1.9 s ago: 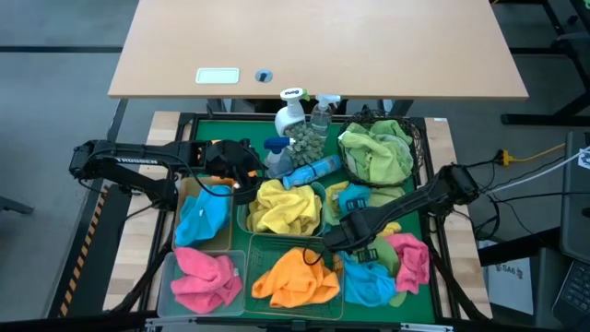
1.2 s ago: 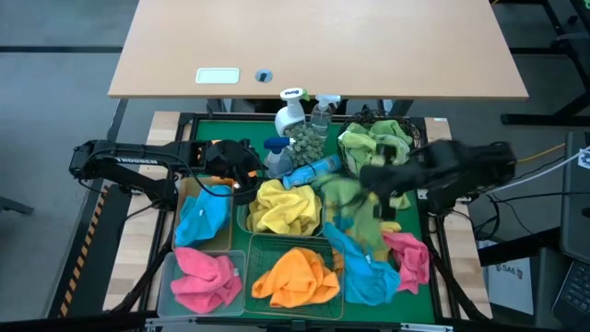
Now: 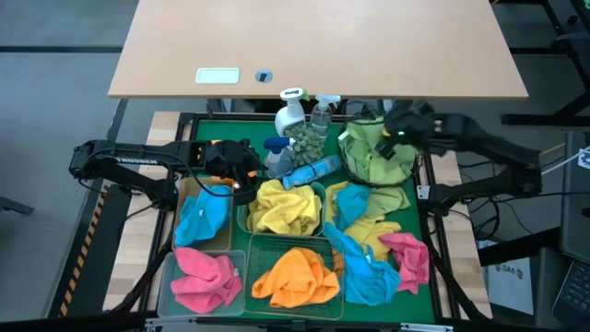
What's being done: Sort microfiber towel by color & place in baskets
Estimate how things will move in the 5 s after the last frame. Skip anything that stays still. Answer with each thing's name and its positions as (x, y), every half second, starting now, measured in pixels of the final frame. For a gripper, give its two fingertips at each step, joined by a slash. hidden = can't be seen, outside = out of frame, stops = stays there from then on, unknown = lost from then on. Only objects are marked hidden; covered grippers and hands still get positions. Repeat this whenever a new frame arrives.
orange microfiber towel: (230, 160) (230, 160) (230, 160) (230, 160) (230, 160) (230, 160) (232, 161) (237, 165) (254, 181) (271, 197) (280, 225)
robot's left gripper: (269, 170)/(269, 180) (269, 170)/(269, 180) (267, 171)/(268, 180) (248, 168)/(251, 176) (235, 164)/(240, 170) (235, 169)/(240, 175) (239, 171)/(239, 172) (250, 151)/(250, 151) (254, 131)/(254, 131) (259, 164)/(259, 164) (284, 240)/(284, 240)
robot's right gripper: (391, 122)/(391, 122) (376, 146)/(376, 146) (379, 152)/(379, 152) (379, 157)/(386, 150) (379, 144)/(389, 136) (370, 143)/(377, 135) (358, 160)/(361, 151) (356, 189)/(357, 176) (359, 202)/(360, 188) stops

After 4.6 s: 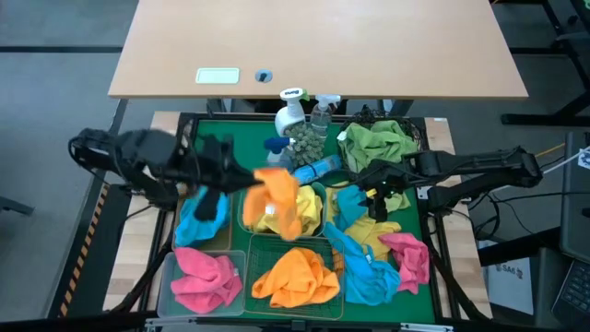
orange microfiber towel: (274, 200) (282, 231) (290, 262) (291, 269) stops
teal-blue microfiber towel: (351, 205) (351, 205) (351, 205) (351, 205) (350, 205) (349, 206) (348, 207) (347, 208) (346, 208) (343, 206) (339, 204)
robot's left gripper: (263, 181)/(263, 181) (287, 248)/(287, 248) (301, 256)/(301, 256) (294, 260)/(294, 260) (291, 264)/(292, 268) (287, 271)/(288, 278) (287, 266)/(288, 274) (291, 263)/(291, 271) (279, 263)/(280, 271) (260, 252)/(262, 259) (308, 219)/(310, 227)
robot's right gripper: (359, 205)/(360, 191) (357, 204)/(358, 191) (357, 204)/(358, 191) (357, 205)/(358, 191) (357, 205)/(358, 191) (352, 202)/(353, 189) (352, 205)/(353, 191) (352, 202)/(352, 199) (353, 206)/(353, 205) (354, 205)/(354, 205) (349, 196)/(349, 196)

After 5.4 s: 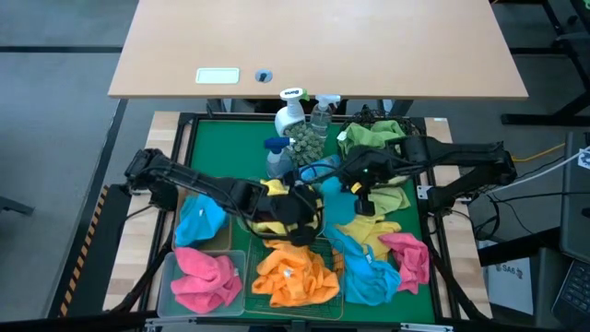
teal-blue microfiber towel: (336, 202) (333, 209) (332, 211) (330, 210) (303, 203) (266, 202) (227, 206) (208, 212) stops
robot's left gripper: (322, 199)/(324, 207) (327, 188)/(328, 196) (329, 193)/(330, 199) (329, 195)/(329, 196) (306, 187)/(306, 187) (237, 179)/(237, 180) (211, 179)/(211, 179) (187, 204)/(188, 205) (184, 208)/(188, 211) (184, 206)/(189, 210) (208, 211)/(213, 215)
robot's right gripper: (342, 191)/(342, 191) (330, 198)/(330, 197) (328, 199)/(328, 198) (328, 198)/(328, 195) (335, 192)/(333, 181) (353, 195)/(351, 183) (353, 195)/(352, 183) (354, 195)/(352, 183) (354, 195)/(352, 183) (354, 195)/(352, 183) (358, 208)/(356, 197)

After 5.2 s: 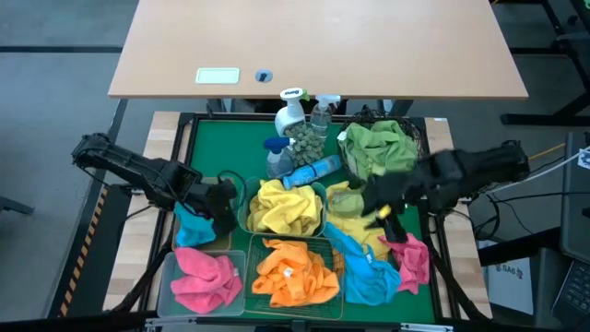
blue microfiber towel: (363, 267) (363, 267) (363, 267) (363, 267) (363, 265) (358, 252) (344, 227) (336, 215) (337, 215) stops
blue microfiber towel: (370, 282) (370, 282) (370, 282) (370, 282) (369, 282) (365, 271) (353, 243) (344, 224) stops
robot's left gripper: (230, 220)/(234, 224) (248, 228)/(249, 234) (247, 231)/(247, 237) (249, 226)/(249, 233) (254, 217)/(255, 224) (268, 216)/(266, 224) (286, 198)/(285, 215) (318, 199)/(318, 218) (329, 205)/(328, 219) (329, 210)/(329, 211) (329, 210)/(329, 210)
robot's right gripper: (364, 228)/(361, 216) (383, 263)/(383, 252) (381, 274)/(382, 263) (381, 265)/(382, 256) (368, 259)/(368, 259) (345, 227)/(345, 227) (332, 205)/(332, 205) (331, 203)/(331, 203) (329, 198)/(329, 198) (329, 201)/(329, 196) (345, 212)/(346, 196)

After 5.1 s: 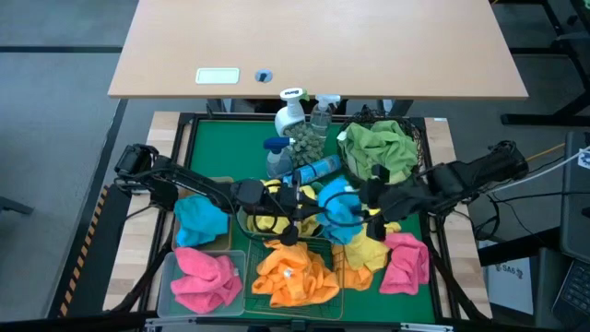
blue microfiber towel: (338, 210) (332, 208) (323, 196) (298, 179) (224, 167) (208, 195) (208, 212) (206, 216) stops
robot's left gripper: (329, 209)/(329, 209) (328, 204)/(328, 204) (328, 189)/(328, 189) (293, 161)/(293, 161) (219, 145)/(219, 145) (196, 173)/(196, 173) (204, 210)/(204, 210) (209, 219)/(210, 220) (207, 221)/(209, 224) (200, 226)/(205, 231) (208, 225)/(212, 230)
robot's right gripper: (349, 212)/(351, 197) (341, 213)/(344, 199) (348, 225)/(350, 211) (350, 230)/(351, 216) (350, 230)/(351, 217) (350, 230)/(351, 216) (349, 235)/(349, 221) (346, 233)/(346, 219) (347, 232)/(347, 218) (350, 231)/(350, 217) (360, 228)/(360, 214)

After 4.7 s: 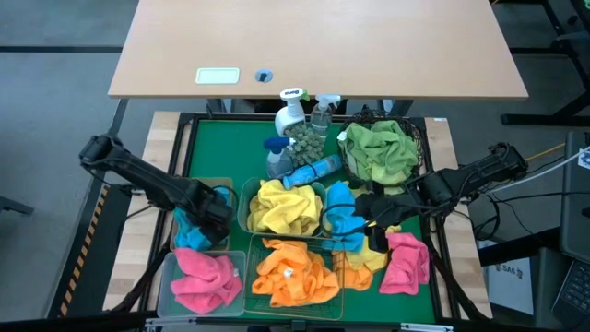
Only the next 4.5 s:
pink microfiber towel: (406, 264) (405, 264) (404, 264) (403, 264) (402, 264) (400, 264) (395, 266) (376, 250) (356, 235) (340, 222)
robot's left gripper: (202, 225)/(207, 230) (213, 225)/(217, 230) (214, 237)/(217, 243) (200, 241)/(204, 247) (221, 242)/(224, 247) (228, 232)/(231, 237) (242, 218)/(245, 224) (259, 213)/(260, 221) (285, 204)/(287, 214) (314, 214)/(315, 224)
robot's right gripper: (353, 230)/(353, 216) (365, 230)/(366, 216) (391, 257)/(392, 243) (401, 264)/(404, 251) (398, 265)/(400, 253) (395, 264)/(397, 254) (396, 267)/(397, 265) (391, 251)/(391, 249) (372, 230)/(373, 229) (342, 219)/(342, 218)

